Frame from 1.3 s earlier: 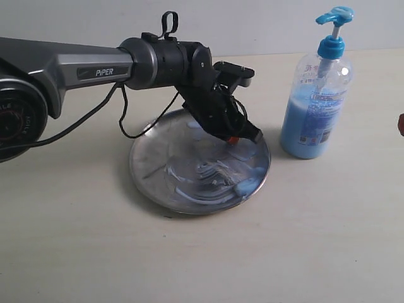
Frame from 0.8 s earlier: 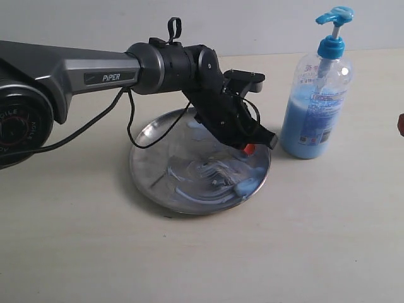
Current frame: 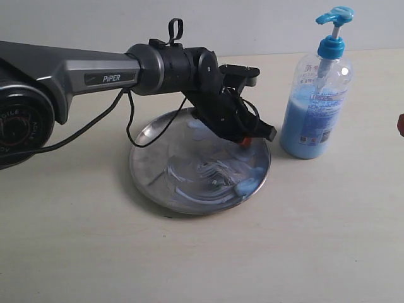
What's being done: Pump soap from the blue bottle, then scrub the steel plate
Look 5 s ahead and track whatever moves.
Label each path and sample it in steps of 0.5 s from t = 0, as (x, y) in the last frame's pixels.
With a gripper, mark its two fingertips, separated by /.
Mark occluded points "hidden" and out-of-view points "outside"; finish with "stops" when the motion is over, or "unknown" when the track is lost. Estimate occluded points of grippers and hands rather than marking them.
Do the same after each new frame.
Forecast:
robot's left gripper: (257, 143)/(258, 143) (245, 149)/(246, 150) (253, 141)/(253, 141) (247, 152)/(247, 152) (253, 144)/(254, 144) (252, 144)/(252, 144) (232, 79)/(233, 79) (221, 42)/(221, 42) (141, 3)/(142, 3) outside outside
robot's right gripper: (401, 122)/(401, 122) (400, 122)/(400, 122) (400, 122)/(400, 122) (400, 122)/(400, 122) (399, 122)/(400, 122) (399, 123)/(400, 123) (403, 120)/(403, 120) outside outside outside outside

